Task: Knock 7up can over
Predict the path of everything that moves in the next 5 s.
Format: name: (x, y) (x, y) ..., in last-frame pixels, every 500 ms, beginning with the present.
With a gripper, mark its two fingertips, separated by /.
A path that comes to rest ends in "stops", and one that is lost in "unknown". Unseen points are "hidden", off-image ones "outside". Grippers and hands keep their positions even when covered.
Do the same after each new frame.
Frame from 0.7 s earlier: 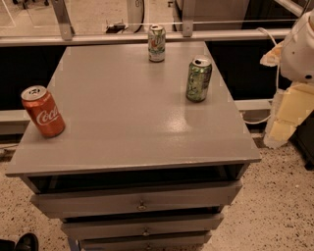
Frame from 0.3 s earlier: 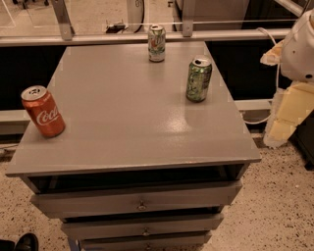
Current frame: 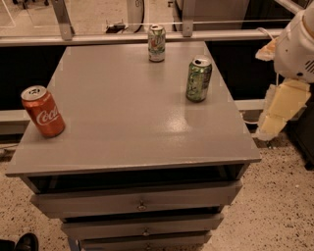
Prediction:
robot gripper with yellow fingers: (263, 137)/(257, 56) (229, 110)/(232, 41) (207, 94)/(216, 32) (191, 84)/(204, 28) (175, 71)/(191, 26) (167, 65)/(184, 26) (160, 58)/(177, 26) (153, 54)/(171, 27) (148, 52)/(164, 29) (146, 50)/(159, 31) (148, 47)/(159, 32)

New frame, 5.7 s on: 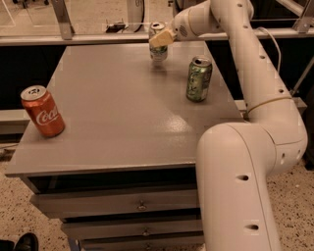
white and green 7up can: (158, 42) (158, 55) (157, 59) (153, 59) (143, 62) (136, 66) (135, 73) (133, 78) stops
robot gripper with yellow fingers: (151, 44)/(158, 34) (152, 59)/(157, 40) (154, 65)/(155, 44) (152, 67)/(149, 46) (145, 71)/(135, 50) (141, 77)/(125, 55) (150, 82)/(117, 56) (161, 84)/(111, 57) (166, 84)/(113, 61) (170, 85)/(127, 48) (174, 82)/(144, 33)

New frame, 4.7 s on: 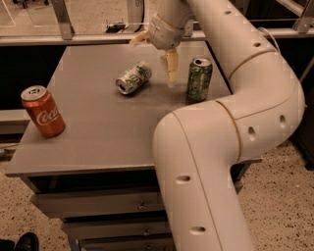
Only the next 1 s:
robot gripper with yellow fingers: (172, 85)/(131, 44) (179, 76)/(155, 27) (192, 58)/(187, 7)

